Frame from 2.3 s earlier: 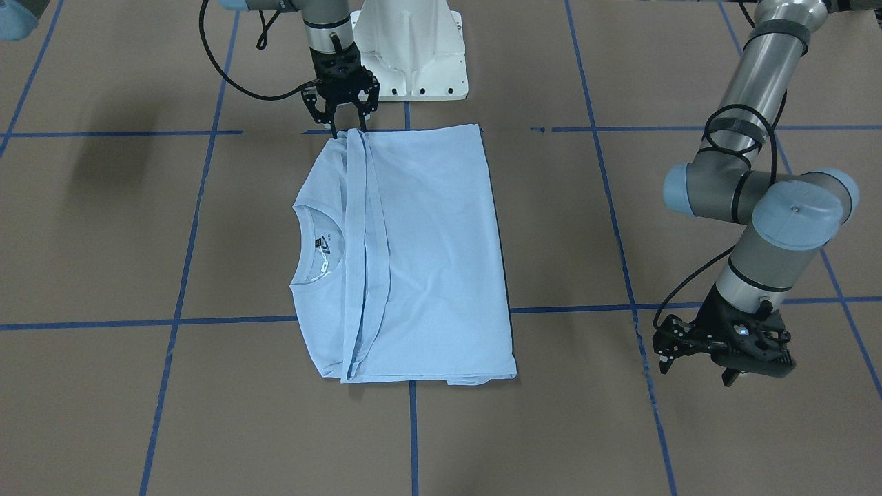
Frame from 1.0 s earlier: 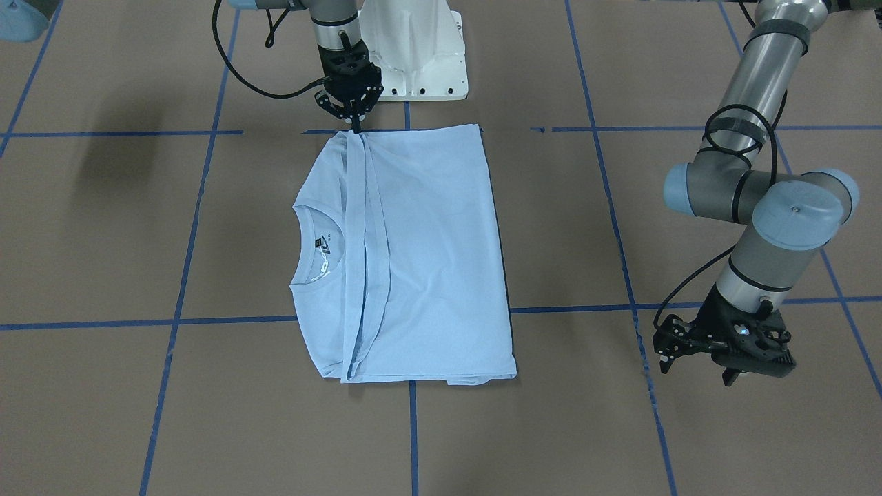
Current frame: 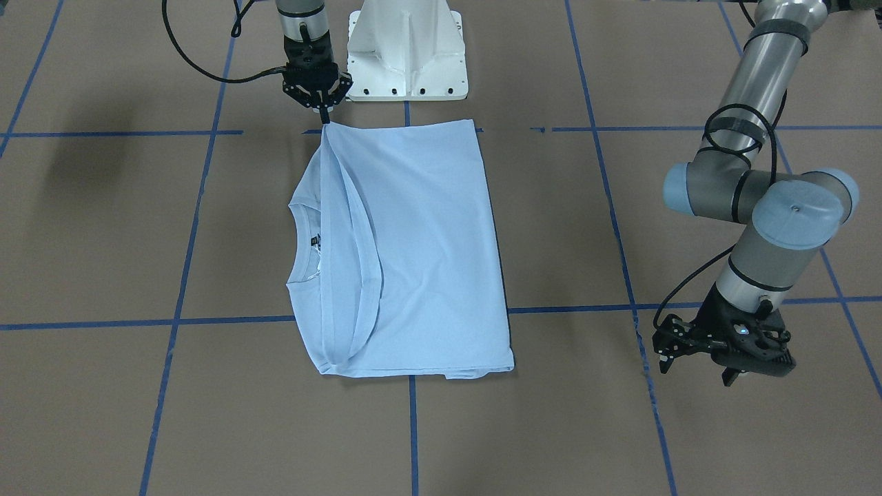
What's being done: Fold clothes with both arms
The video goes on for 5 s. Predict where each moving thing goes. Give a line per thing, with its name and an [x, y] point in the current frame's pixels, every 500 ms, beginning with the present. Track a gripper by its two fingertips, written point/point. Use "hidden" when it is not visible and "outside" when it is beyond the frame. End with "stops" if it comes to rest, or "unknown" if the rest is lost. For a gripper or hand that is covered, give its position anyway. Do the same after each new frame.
light blue T-shirt: [405, 254] [402, 249] [398, 245] [398, 245] [398, 245] [398, 245] [398, 245] [394, 243] [387, 240] stops
robot's left gripper: [722, 382]/[664, 369] [721, 382]/[663, 369] [720, 381]/[662, 369] [718, 380]/[660, 368] [718, 380]/[660, 368] [718, 380]/[660, 368] [717, 380]/[660, 368] [717, 380]/[659, 367] [713, 378]/[656, 365] [673, 336]/[622, 326] [576, 219]/[535, 209]
robot's right gripper: [327, 123]/[327, 123] [330, 115]/[329, 115] [360, 133]/[323, 137] [362, 156]/[329, 161] [355, 153]/[342, 156] [350, 154]/[343, 155] [340, 153]/[340, 153] [308, 149]/[308, 149] [325, 147]/[305, 148] [346, 145]/[300, 151] [330, 147]/[290, 152]

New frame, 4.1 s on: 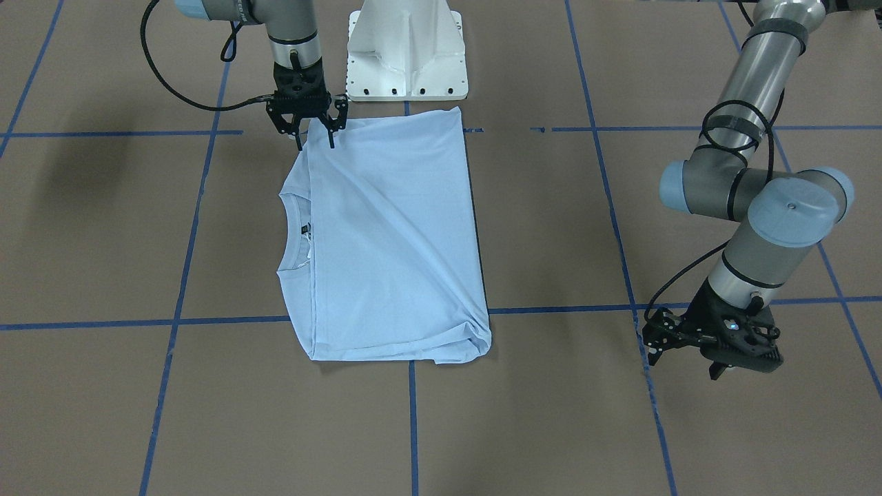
robot's left gripper: [709, 375]/[653, 362] [654, 316]/[605, 305] [560, 197]/[520, 187] [500, 138]/[466, 132] [470, 120]/[447, 118] [459, 118]/[438, 116] [450, 117]/[442, 117] stops
robot's right gripper: [332, 147]/[304, 149] [344, 145]/[300, 151] [328, 148]/[288, 153] [325, 152]/[285, 156] [325, 153]/[285, 158] [325, 155]/[286, 159] [324, 155]/[285, 159] [322, 156]/[286, 154] [324, 152]/[290, 142] [330, 149]/[298, 138] [327, 152]/[299, 142]

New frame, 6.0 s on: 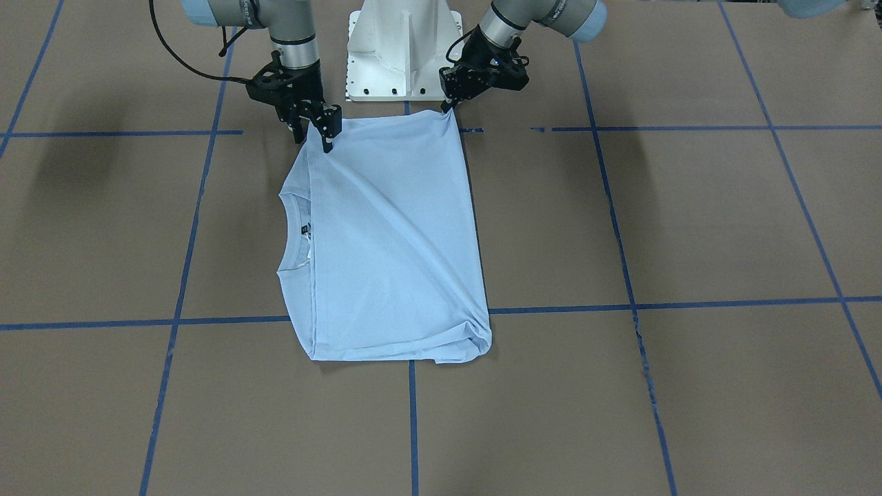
light blue T-shirt: [386, 240] [386, 239] [386, 239] [388, 235] [394, 222] [400, 208] [405, 203] [405, 222] [405, 240] stops
robot's left gripper: [444, 114]/[443, 114] [444, 114]/[443, 113] [444, 113]/[443, 113] [439, 102]/[439, 102] [439, 46]/[438, 46] [453, 35]/[452, 34] [462, 98]/[461, 98] [470, 153]/[469, 153] [483, 213]/[482, 213] [484, 239]/[483, 239] [493, 249]/[491, 249]
robot's right gripper: [328, 152]/[302, 144] [325, 152]/[308, 146] [319, 151]/[318, 151] [324, 145]/[323, 145] [322, 113]/[321, 112] [326, 100]/[325, 99] [331, 161]/[329, 160] [332, 233]/[330, 232] [342, 269]/[341, 269] [343, 280]/[342, 279] [340, 290]/[329, 286]

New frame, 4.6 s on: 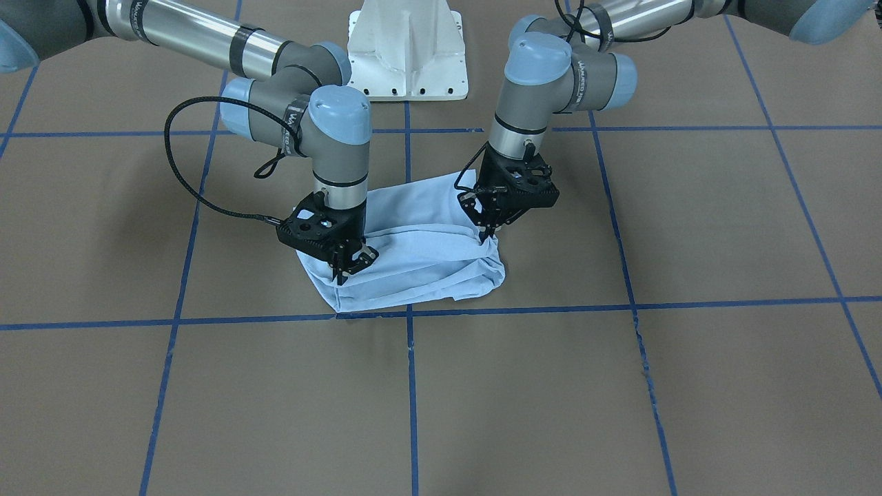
robot's left gripper: [485, 242]/[484, 242] [501, 249]/[489, 249] [533, 246]/[484, 243] [533, 246]/[484, 243] [532, 246]/[483, 242] [532, 247]/[483, 243] [533, 247]/[484, 243] [533, 248]/[484, 244] [522, 242]/[476, 240] [502, 246]/[488, 246] [512, 264]/[512, 264]
robot's right gripper: [341, 282]/[340, 281] [347, 290]/[323, 280] [376, 260]/[328, 249] [393, 237]/[344, 237] [391, 241]/[344, 244] [386, 259]/[339, 261] [384, 307]/[333, 307] [357, 379]/[299, 375] [346, 391]/[283, 390] stops

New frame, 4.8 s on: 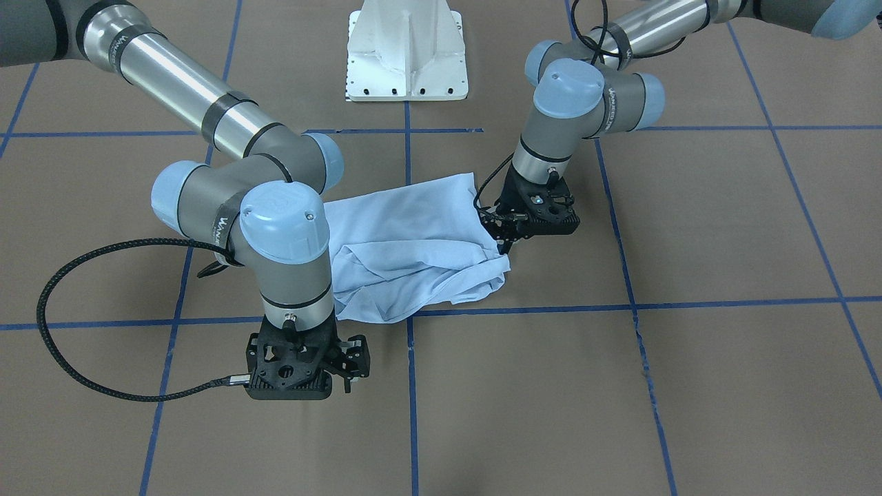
robot's left gripper: [501, 252]/[501, 252] [526, 287]/[525, 287] [540, 307]/[529, 308] [558, 300]/[513, 300] stops
robot's right gripper: [346, 388]/[284, 387] [345, 387]/[283, 387] [373, 361]/[314, 361] [398, 295]/[346, 290] [397, 265]/[355, 262] [394, 257]/[367, 256] [387, 257]/[371, 257] [377, 264]/[377, 264] [354, 302]/[354, 302] [351, 338]/[349, 338] [367, 359]/[323, 357]

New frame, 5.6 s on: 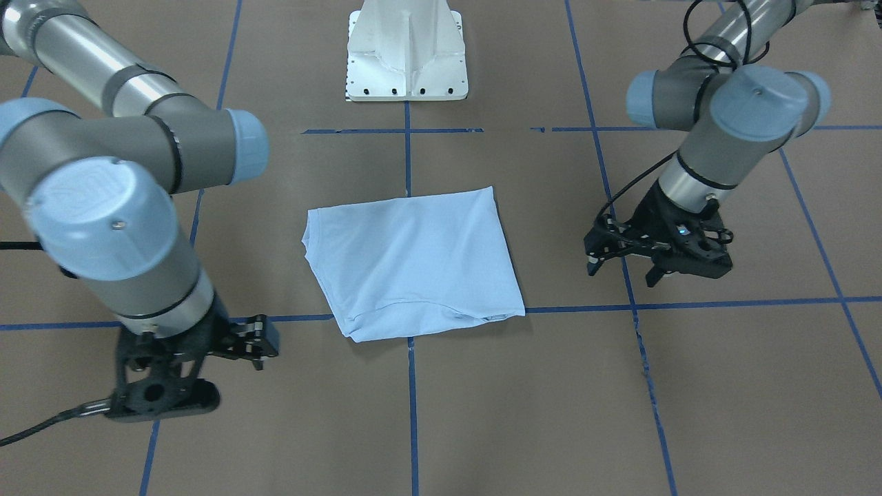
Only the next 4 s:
robot's left gripper: [640, 284]/[587, 273] [837, 263]/[767, 246] outside outside outside outside stops
robot's right gripper: [261, 363]/[187, 371] [28, 307]/outside outside outside outside outside outside outside outside

